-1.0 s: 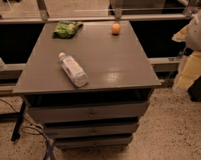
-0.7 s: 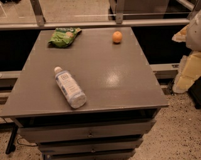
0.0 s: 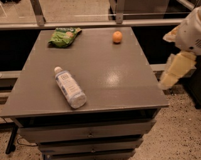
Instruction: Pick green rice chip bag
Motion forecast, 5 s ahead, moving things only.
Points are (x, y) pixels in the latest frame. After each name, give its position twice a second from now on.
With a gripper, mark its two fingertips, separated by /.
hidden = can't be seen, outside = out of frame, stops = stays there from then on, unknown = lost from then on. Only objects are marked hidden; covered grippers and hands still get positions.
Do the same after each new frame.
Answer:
robot gripper: (162, 86)/(164, 38) (110, 78)/(122, 39) (90, 72)/(107, 37) (85, 68)/(103, 33) (77, 62)/(94, 33) (69, 57)/(85, 32) (60, 53)/(77, 30) (60, 51)/(75, 29) (59, 48)/(73, 28) (58, 43)/(70, 29) (57, 39)/(66, 31)

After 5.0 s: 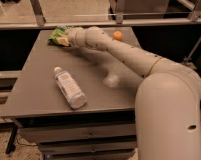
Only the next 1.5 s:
green rice chip bag: (64, 36) (65, 35) (64, 28) (62, 21)
robot gripper: (57, 39)/(66, 31) (60, 37)/(64, 32) (61, 27)/(65, 23) (62, 19)/(66, 15)

